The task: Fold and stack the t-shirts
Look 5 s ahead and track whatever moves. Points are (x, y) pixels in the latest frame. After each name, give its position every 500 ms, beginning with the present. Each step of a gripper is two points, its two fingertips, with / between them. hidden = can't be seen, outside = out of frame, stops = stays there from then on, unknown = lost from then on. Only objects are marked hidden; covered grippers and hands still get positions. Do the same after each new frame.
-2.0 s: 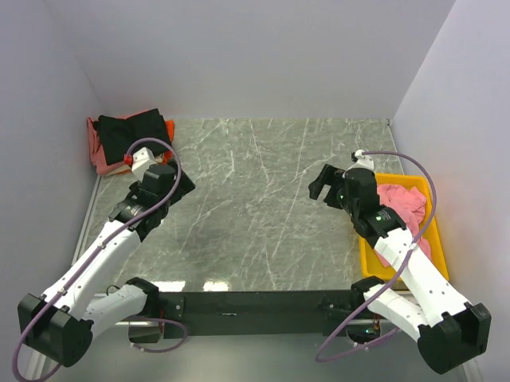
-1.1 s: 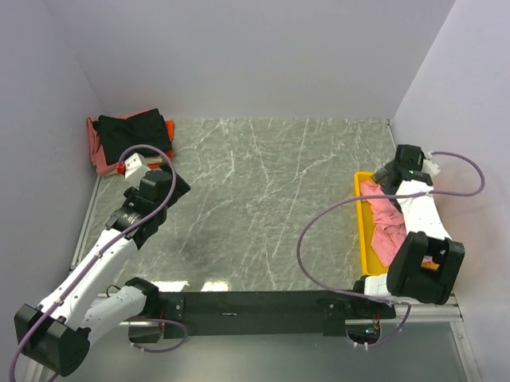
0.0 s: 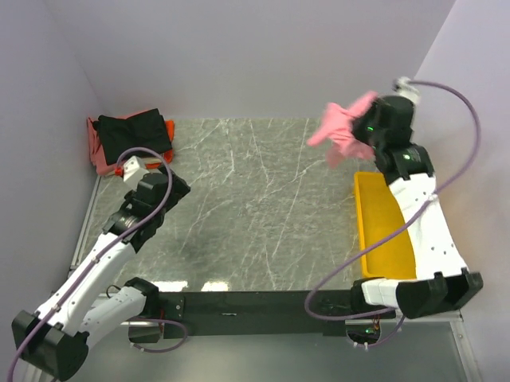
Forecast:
pink t-shirt: (347, 129) (276, 153) (281, 188) (282, 189) (282, 190) (278, 192) (271, 191) (271, 201) (247, 202) stops
robot's left gripper: (161, 199)/(183, 181) (155, 210)/(175, 189) (194, 201)/(216, 187) (245, 192)/(260, 187) (249, 198)/(249, 198) (240, 173)/(240, 173) (189, 117)/(189, 117) (128, 90)/(128, 90) (171, 122)/(184, 115) (158, 154)/(181, 140) (153, 244)/(172, 222)
robot's right gripper: (354, 121)/(357, 123) (296, 159)/(313, 160) (310, 192)/(329, 196) (318, 193)/(334, 200) (313, 196)/(323, 200) (317, 180)/(317, 180) (356, 127)/(356, 127) (388, 120)/(388, 120) (325, 117)/(334, 120) (315, 148)/(337, 155) (313, 199)/(335, 209)

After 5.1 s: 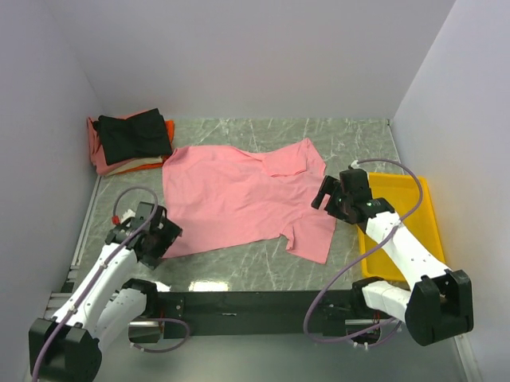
pink t-shirt: (247, 198) (247, 198) (247, 198) (247, 198) (248, 198) (248, 196) (251, 184) (257, 180) (255, 216) (246, 216) (247, 212)
robot's left gripper: (162, 259)/(178, 235) (165, 271)/(176, 251) (168, 258)/(172, 250) (171, 245)/(171, 245) (166, 242)/(166, 242) (166, 239)/(166, 239) (138, 163)/(138, 163) (67, 130)/(67, 130) (66, 122)/(66, 122) (166, 135)/(166, 135) (183, 133)/(183, 133)
robot's right gripper: (313, 203)/(336, 213) (312, 201)/(334, 211) (312, 205)/(334, 215) (300, 236)/(325, 240) (307, 258)/(329, 262) (319, 254)/(319, 254) (348, 160)/(348, 160) (452, 130)/(452, 130) (452, 133)/(452, 133) (337, 129)/(337, 129) (311, 132)/(311, 132)

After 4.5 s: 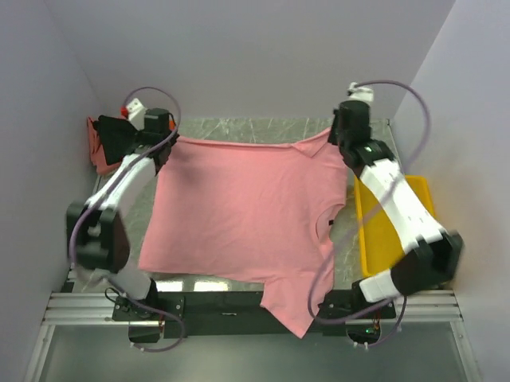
robot's left gripper: (167, 135)/(167, 135) (183, 133)/(183, 133) (178, 143)/(178, 143) (172, 148)/(172, 148) (168, 160)/(169, 159) (162, 165)/(183, 151) (157, 187)/(178, 169) (152, 213)/(172, 192) stops
robot's right gripper: (337, 129)/(337, 129) (311, 132)/(311, 132) (317, 152)/(317, 152) (320, 181)/(320, 181) (315, 202)/(315, 202) (302, 206)/(317, 206) (281, 205)/(291, 203) (284, 210)/(287, 209) (284, 210)/(284, 210) (275, 215)/(276, 215) (284, 210)/(301, 210)

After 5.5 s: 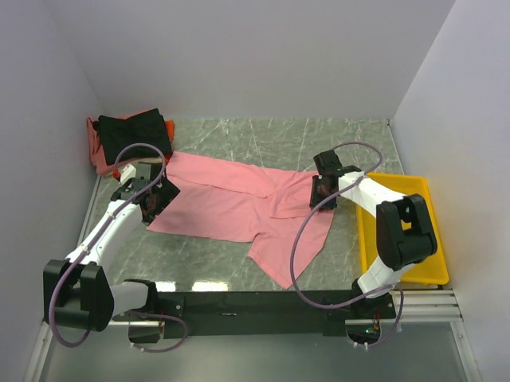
pink t-shirt: (247, 210) (247, 210) (247, 210) (247, 210) (247, 210) (247, 210) (253, 207) (257, 205) stops
robot's left gripper: (154, 215)/(173, 195) (154, 215)/(173, 195) (154, 215)/(173, 195) (154, 216)/(174, 195) (154, 216)/(173, 195) (152, 217)/(170, 196) (148, 233)/(164, 211) (155, 248)/(170, 226) (160, 234)/(167, 224) (162, 231)/(162, 231) (162, 233)/(162, 233)
robot's right gripper: (313, 208)/(320, 210) (315, 210)/(316, 210) (317, 214)/(317, 214) (317, 229)/(317, 229) (306, 221)/(326, 226) (291, 184)/(310, 189) (298, 179)/(317, 184) (296, 170)/(317, 173) (282, 170)/(305, 170) (282, 217)/(305, 212) (293, 276)/(314, 268)

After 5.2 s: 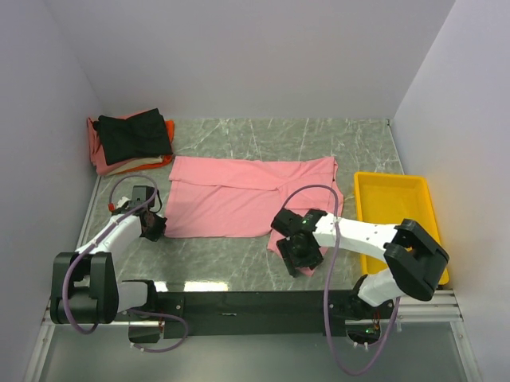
pink t-shirt: (257, 205) (256, 205) (255, 206) (253, 202) (252, 195) (252, 190) (252, 190) (252, 190) (252, 190) (252, 190) (244, 191)
robot's left gripper: (162, 233)/(162, 233) (161, 235)/(161, 235) (160, 240)/(160, 240) (166, 223)/(166, 223) (165, 201)/(165, 201) (164, 190)/(164, 190) (152, 201)/(166, 179) (145, 210)/(159, 186) (141, 212)/(155, 188) (176, 184)/(194, 165) (187, 213)/(205, 196)
robot's right gripper: (293, 275)/(310, 268) (301, 274)/(305, 273) (306, 267)/(306, 267) (305, 217)/(305, 217) (311, 187)/(311, 187) (313, 174)/(313, 174) (302, 175)/(320, 177) (276, 190)/(297, 194) (260, 165)/(279, 170) (284, 195)/(305, 201) (277, 177)/(296, 185)

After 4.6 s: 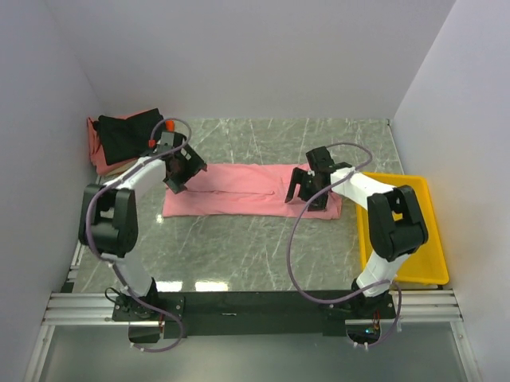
pink t-shirt: (252, 190) (241, 191) (226, 197) (226, 197) (227, 197) (228, 199) (229, 199) (234, 188) (236, 178) stops
robot's left gripper: (186, 187)/(204, 170) (200, 231)/(218, 214) (212, 244)/(234, 229) (157, 255)/(173, 232) (165, 260)/(172, 250) (171, 252)/(171, 252) (177, 249)/(177, 249) (186, 209)/(186, 209) (200, 172)/(200, 172) (207, 165)/(211, 161) (191, 173)/(209, 156)
robot's right gripper: (287, 201)/(308, 208) (266, 159)/(284, 165) (254, 146)/(270, 147) (209, 230)/(223, 210) (211, 280)/(221, 258) (218, 273)/(220, 270) (227, 268)/(227, 268) (241, 223)/(241, 223) (253, 190)/(253, 190) (254, 186)/(263, 182) (252, 192)/(271, 182)

